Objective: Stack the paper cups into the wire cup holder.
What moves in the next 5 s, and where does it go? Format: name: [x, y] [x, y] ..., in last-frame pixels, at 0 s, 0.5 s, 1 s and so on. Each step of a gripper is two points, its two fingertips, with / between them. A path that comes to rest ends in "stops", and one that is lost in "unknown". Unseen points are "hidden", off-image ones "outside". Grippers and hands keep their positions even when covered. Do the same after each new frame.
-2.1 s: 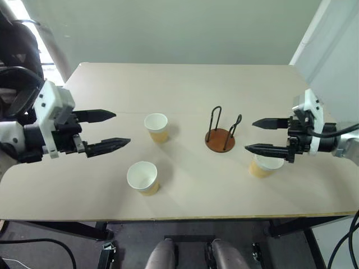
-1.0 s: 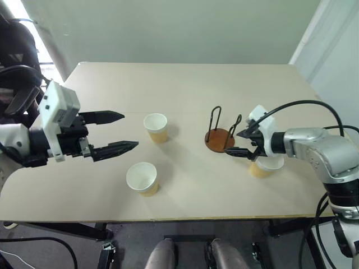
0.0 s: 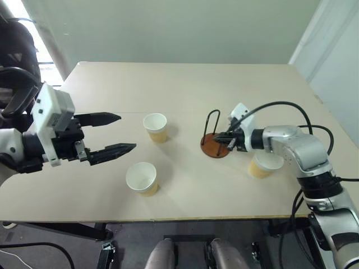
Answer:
wire cup holder with wooden base: [217, 137] [205, 178] stops
yellow and white paper cup: [266, 163] hidden hidden hidden [266, 163] [266, 163] [266, 162] [264, 158] [254, 147] [224, 131] [212, 147]
left gripper: [121, 118]/[136, 145] [122, 116]/[137, 144] [122, 114]/[137, 142] [127, 110]/[141, 138] [134, 112]/[146, 141] [148, 136]/[151, 168] [143, 137]/[149, 170] [140, 134]/[146, 169] [136, 130]/[142, 167] [128, 135]/[136, 172] [127, 141]/[135, 179]
right gripper: [214, 136]/[214, 140] [208, 179]/[209, 184] [206, 180]/[208, 186] [225, 163]/[231, 183] [247, 149]/[256, 181] [264, 162]/[271, 193] [259, 164]/[263, 185] [258, 165]/[258, 172] [252, 156]/[251, 163] [229, 144]/[223, 152] [221, 148]/[213, 164]

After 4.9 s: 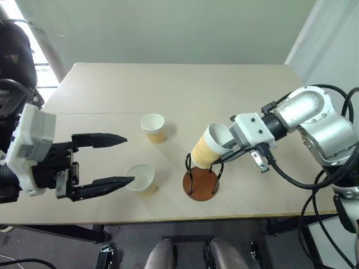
wire cup holder with wooden base: [203, 179] [203, 179] [203, 179] [203, 179] [203, 179] [203, 179] [204, 179] [208, 181] [214, 182] stops
yellow and white paper cup: [213, 146] [210, 155] [206, 170] [205, 173] [206, 174] [206, 174] [207, 174] [210, 175] [217, 177] stops
yellow and white paper cup: [140, 180] [140, 180] [140, 180] [139, 181] [140, 181] [139, 183] [162, 166] [217, 117] [215, 152] [216, 154] [218, 172]
yellow and white paper cup: [154, 128] [154, 128] [154, 128] [154, 128] [154, 128] [154, 128] [155, 129] [158, 129] [164, 129] stops
left gripper: [127, 140]/[135, 178] [127, 144]/[134, 182] [127, 149]/[134, 187] [135, 168]/[133, 203] [139, 180]/[132, 213] [138, 187]/[136, 202] [160, 169]/[161, 176] [211, 120]/[211, 129] [206, 156]/[205, 164] [209, 156]/[208, 164] [219, 152]/[199, 168]
right gripper: [222, 146]/[213, 163] [217, 149]/[215, 170] [207, 148]/[220, 178] [257, 107]/[263, 142] [279, 102]/[280, 141] [290, 109]/[292, 154] [297, 109]/[299, 159] [302, 106]/[301, 161] [303, 107]/[300, 161] [300, 109]/[296, 163] [301, 108]/[296, 161]

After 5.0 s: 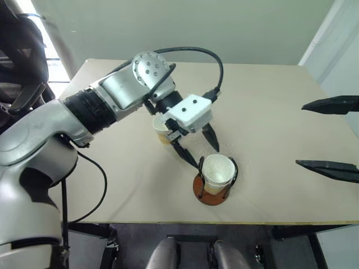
yellow and white paper cup: [165, 129] [165, 129] [166, 128] [167, 128] [187, 92] [211, 124] [220, 149] [218, 154] [217, 160] [222, 166] [214, 169]
left gripper: [219, 152]/[199, 168] [187, 122]/[178, 146] [175, 120]/[171, 142] [171, 129]/[172, 137] [184, 93]/[192, 106] [206, 124]/[210, 139] [218, 145]/[215, 162] [224, 144]/[211, 166] [230, 142]/[207, 169] [235, 151]/[210, 179] [179, 60]/[176, 94]
right gripper: [301, 108]/[296, 161] [296, 108]/[292, 160] [293, 108]/[289, 159] [295, 108]/[290, 159] [304, 108]/[300, 160] [309, 112]/[306, 165] [309, 113]/[306, 167] [308, 110]/[304, 163] [307, 107]/[303, 160] [308, 106]/[303, 159] [307, 102]/[304, 150]

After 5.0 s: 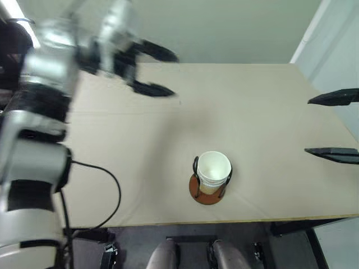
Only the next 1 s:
left gripper: [179, 60]/[176, 94] [98, 112]/[109, 134] [90, 117]/[104, 140]
right gripper: [307, 102]/[304, 150] [311, 95]/[310, 132] [296, 93]/[297, 127]

